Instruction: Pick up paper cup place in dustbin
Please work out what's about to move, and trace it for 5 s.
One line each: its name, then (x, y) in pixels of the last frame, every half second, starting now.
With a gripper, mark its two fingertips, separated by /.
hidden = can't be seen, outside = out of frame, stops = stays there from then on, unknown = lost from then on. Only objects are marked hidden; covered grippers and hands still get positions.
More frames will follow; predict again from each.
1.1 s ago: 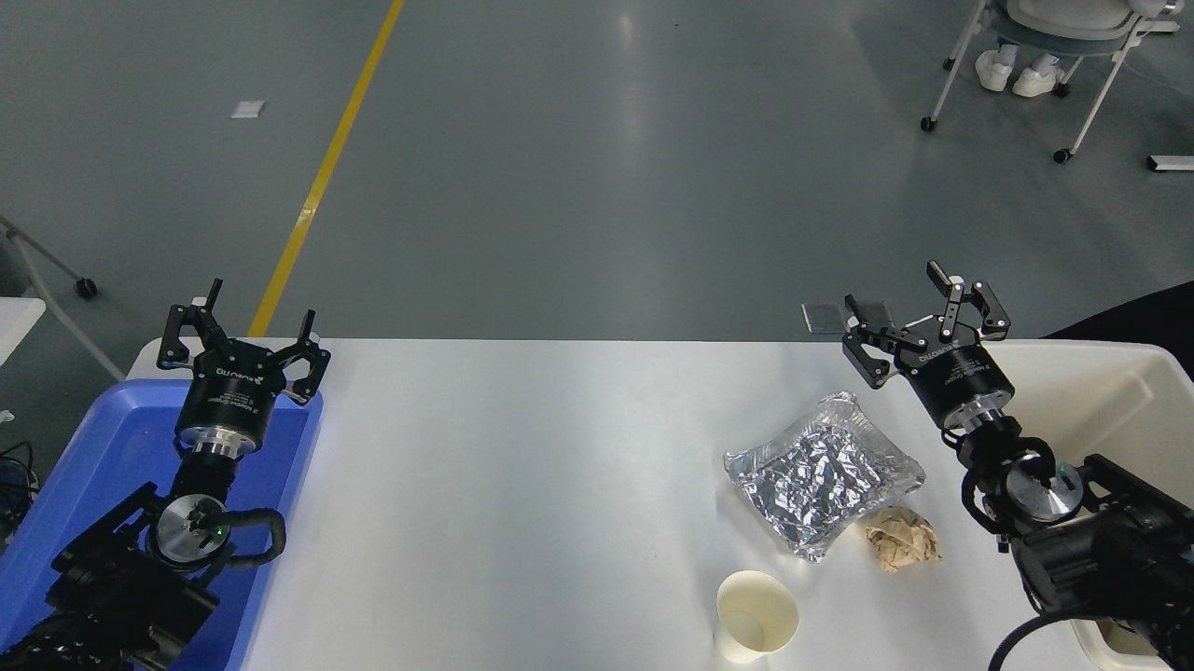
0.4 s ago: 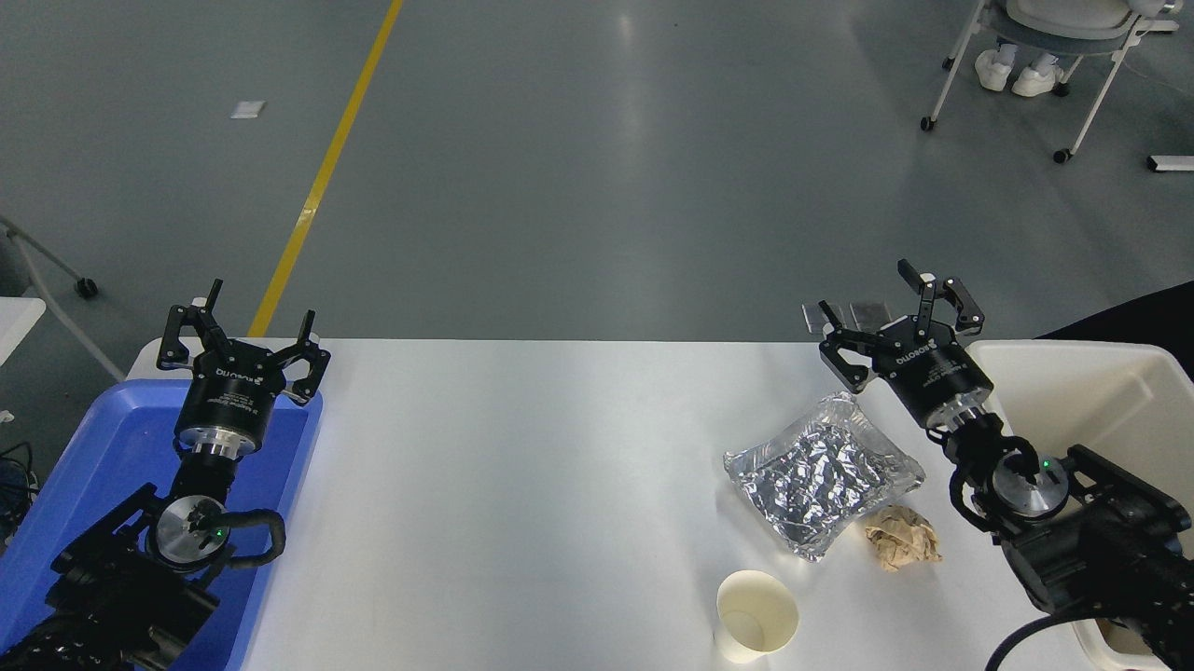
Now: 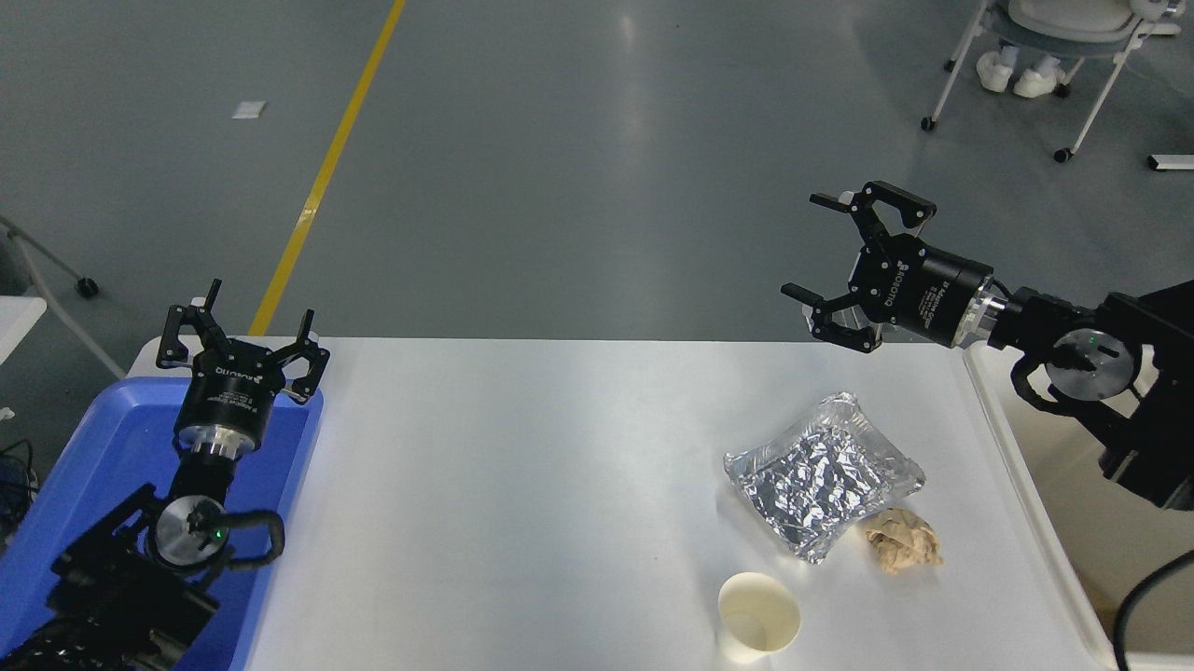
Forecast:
white paper cup: (756, 617) (756, 617) (756, 617) (756, 617) (756, 617) (756, 617) (756, 617) (759, 613) (772, 570) (822, 391) (859, 276)
robot's right gripper: (816, 203)/(783, 286) (804, 317)/(870, 359) (878, 403)/(983, 403) (774, 477)/(884, 481) (697, 546)/(792, 543) (762, 593)/(848, 581) (776, 603)/(824, 600) (797, 620)/(797, 620) (808, 593)/(808, 593) (863, 415)/(863, 415) (904, 274)/(904, 274)

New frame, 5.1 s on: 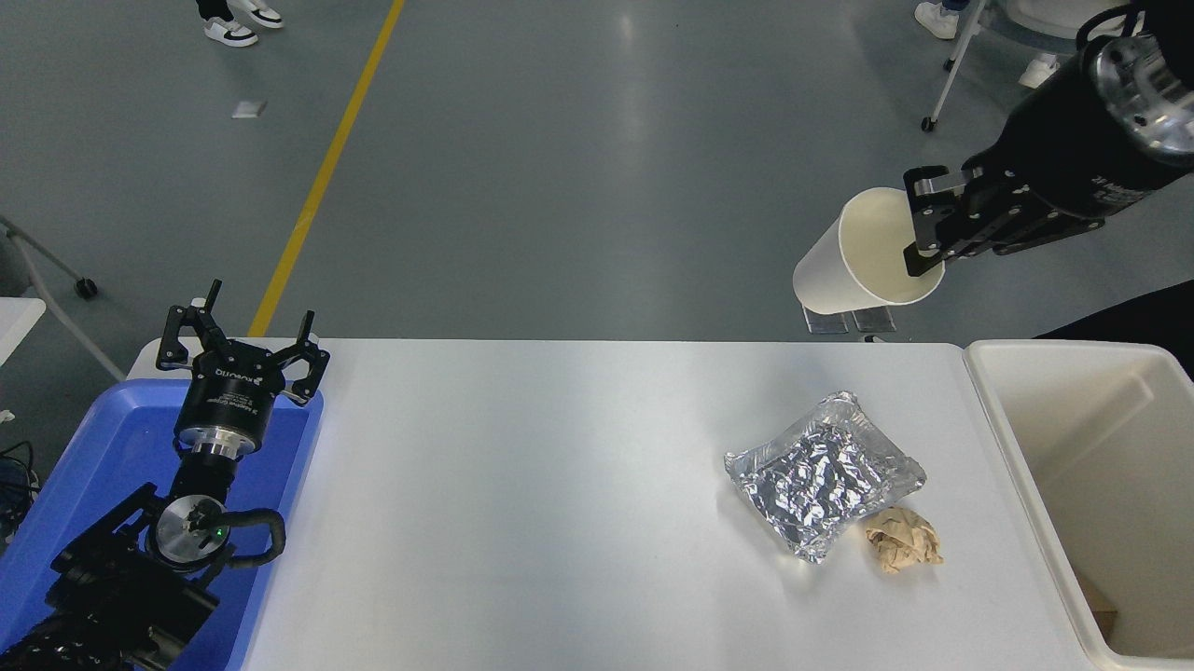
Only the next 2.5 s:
white paper cup: (866, 254) (1128, 217) hidden (1160, 494) hidden hidden
robot's right gripper: (913, 266)/(913, 266) outside outside outside (1136, 506)/outside (1073, 394)/(1150, 438)

